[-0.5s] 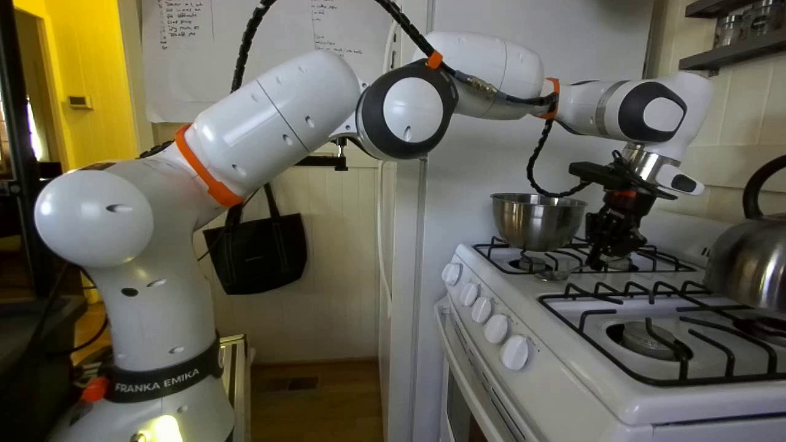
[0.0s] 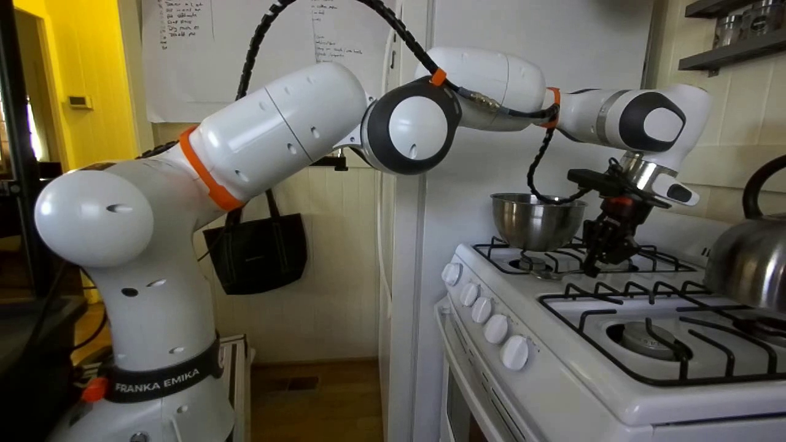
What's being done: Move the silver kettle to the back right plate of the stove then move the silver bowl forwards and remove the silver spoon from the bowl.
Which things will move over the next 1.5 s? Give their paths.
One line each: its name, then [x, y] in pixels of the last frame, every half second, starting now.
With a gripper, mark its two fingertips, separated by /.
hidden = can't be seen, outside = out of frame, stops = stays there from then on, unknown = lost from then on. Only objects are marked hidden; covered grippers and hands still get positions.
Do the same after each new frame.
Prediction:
gripper: [589, 277]/[585, 274] [590, 282]/[584, 277] [600, 280]/[580, 265] [647, 233]/[617, 217]

